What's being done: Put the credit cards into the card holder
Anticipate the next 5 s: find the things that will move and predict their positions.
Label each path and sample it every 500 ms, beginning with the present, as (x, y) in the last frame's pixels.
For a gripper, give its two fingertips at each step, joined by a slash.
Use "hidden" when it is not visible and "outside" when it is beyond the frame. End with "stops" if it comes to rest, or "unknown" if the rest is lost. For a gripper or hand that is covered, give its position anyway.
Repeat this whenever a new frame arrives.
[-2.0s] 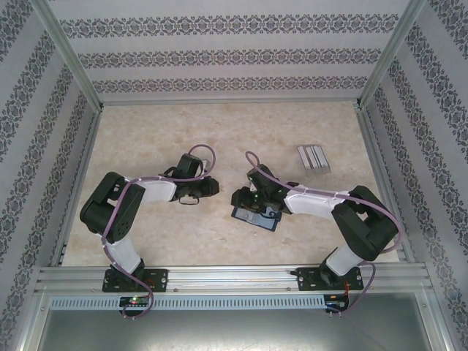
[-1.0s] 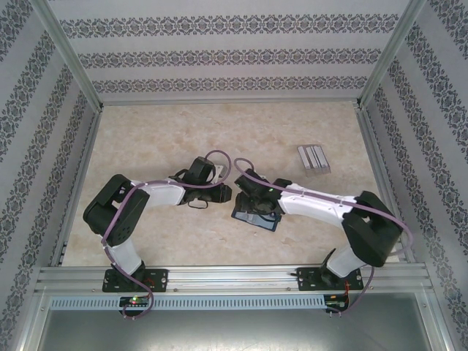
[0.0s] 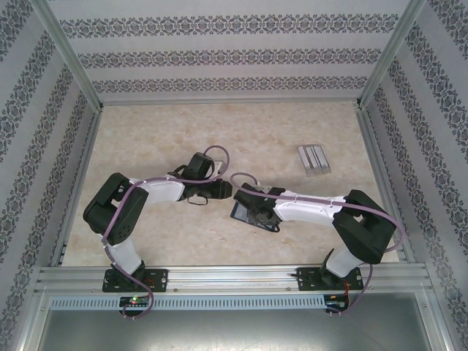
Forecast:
clear card stand: (314, 159) (314, 159) (314, 159) (314, 159) (315, 159) (317, 159) (319, 159) (321, 158) stops
white patterned credit card: (303, 157) (303, 157) (303, 157) (303, 157) (303, 157) hidden (307, 156) (307, 154) (292, 175) (269, 211) (260, 219)
robot's left gripper: (226, 192)/(232, 192) (236, 200)/(240, 201) (239, 208)/(245, 211) (235, 205)/(242, 208) (233, 203)/(240, 206) (231, 204)/(238, 207) (231, 204)/(238, 207) (231, 204)/(238, 207) (234, 207)/(241, 209) (236, 211)/(244, 213) (240, 209)/(245, 212)
robot's right gripper: (256, 216)/(265, 216) (266, 200)/(276, 202) (298, 169)/(310, 171) (299, 156)/(311, 154) (308, 157)/(319, 155) (313, 156)/(322, 154) (318, 153)/(319, 152) (317, 154)/(317, 154) (298, 166)/(298, 166) (272, 215)/(272, 215) (266, 216)/(266, 216)

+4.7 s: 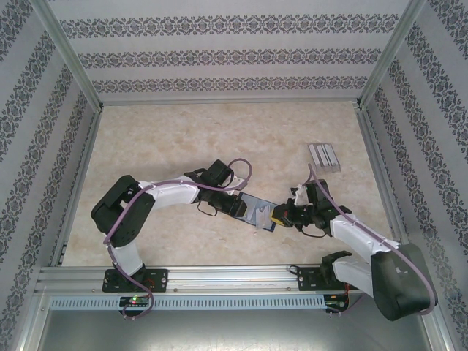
blue card holder wallet: (255, 212) (255, 212) (256, 212) (256, 212) (255, 211) (252, 209) (249, 208) (245, 207) (242, 205) stops
white patterned credit card: (263, 218) (259, 219) (258, 218) (258, 214) (254, 211) (250, 209) (246, 207) (241, 205) (236, 202) stops
robot's left gripper: (238, 211)/(245, 214) (240, 210)/(246, 212) (241, 209)/(245, 211) (244, 211)/(247, 213) (244, 212)/(247, 213) (244, 211)/(247, 213) (239, 207)/(243, 209) (222, 205)/(226, 205) (223, 204)/(227, 204) (217, 204)/(224, 203) (218, 205)/(223, 205)
robot's right gripper: (270, 216)/(270, 216) (265, 217)/(265, 217) (266, 220)/(266, 220) (266, 216)/(266, 216) (263, 211)/(263, 211) (258, 209)/(258, 210) (252, 208)/(254, 210) (248, 210)/(248, 210) (241, 207)/(242, 207) (238, 205)/(241, 206) (236, 205)/(240, 208)

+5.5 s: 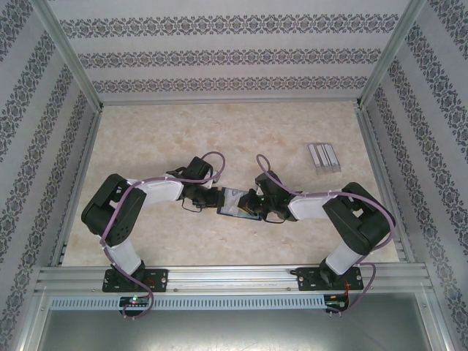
robot's left gripper: (219, 205)/(223, 205) (218, 205)/(224, 205) (218, 205)/(223, 205) (217, 205)/(221, 205) (208, 200)/(214, 200) (212, 198)/(219, 198) (221, 199)/(225, 199) (236, 205)/(239, 206) (227, 200)/(234, 201) (230, 205)/(235, 206) (225, 206)/(232, 206)
robot's right gripper: (238, 206)/(239, 207) (240, 204)/(240, 204) (242, 206)/(242, 206) (235, 203)/(236, 204) (232, 201)/(235, 203) (236, 199)/(242, 201) (255, 189)/(264, 190) (276, 181)/(286, 182) (256, 197)/(266, 197) (247, 204)/(255, 206) (248, 205)/(257, 207)

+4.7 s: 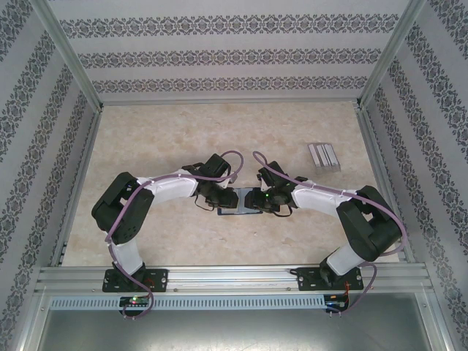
robot's left gripper: (231, 206)/(236, 206) (226, 202)/(231, 203) (233, 204)/(236, 204) (236, 206)/(237, 206) (235, 207)/(239, 207) (231, 202)/(238, 202) (224, 203)/(227, 203) (224, 206)/(227, 206) (229, 203)/(233, 203) (232, 206)/(233, 206) (236, 209)/(240, 210)
robot's right gripper: (247, 205)/(256, 207) (249, 205)/(257, 207) (249, 206)/(257, 208) (249, 205)/(253, 206) (247, 203)/(251, 204) (245, 200)/(245, 200) (244, 199)/(245, 200) (242, 199)/(242, 199) stops

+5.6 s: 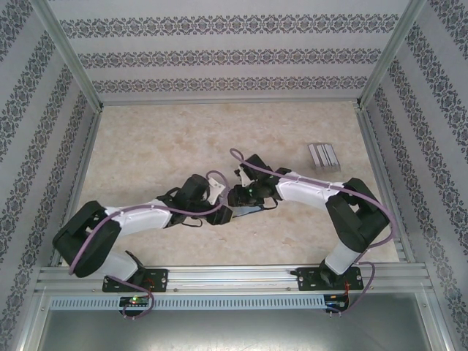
robot's left gripper: (226, 212)/(232, 215) (207, 199)/(214, 200) (203, 202)/(211, 202) (204, 202)/(211, 202) (204, 203)/(211, 202) (204, 204)/(211, 204) (205, 203)/(212, 203) (204, 202)/(211, 201) stops
robot's right gripper: (231, 203)/(239, 203) (233, 207)/(243, 205) (230, 207)/(241, 204) (237, 205)/(248, 202) (232, 203)/(245, 199) (233, 207)/(246, 203) (239, 207)/(250, 203) (236, 210)/(246, 206) (232, 211)/(242, 206) (229, 211)/(237, 207) (225, 210)/(232, 207)

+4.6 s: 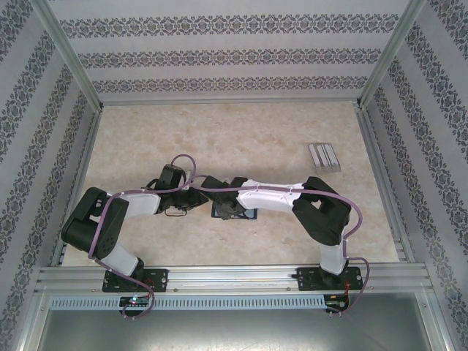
white credit card: (314, 156) (314, 156) (314, 156) (314, 156) (314, 156) hidden hidden hidden (315, 155) (314, 152) (274, 167)
robot's left gripper: (204, 201)/(208, 199) (204, 201)/(209, 199) (204, 201)/(209, 199) (206, 195)/(212, 192) (213, 192)/(221, 193) (203, 191)/(212, 192) (202, 190)/(211, 191) (202, 190)/(211, 191) (203, 191)/(212, 193) (205, 192)/(214, 193) (206, 194)/(215, 195)
robot's right gripper: (227, 211)/(235, 207) (224, 209)/(230, 206) (221, 212)/(227, 209) (219, 211)/(229, 208) (278, 172)/(290, 172) (307, 158)/(323, 158) (320, 157)/(332, 156) (323, 156)/(331, 156) (327, 155)/(328, 155) (322, 151)/(323, 151) (279, 171)/(279, 171)

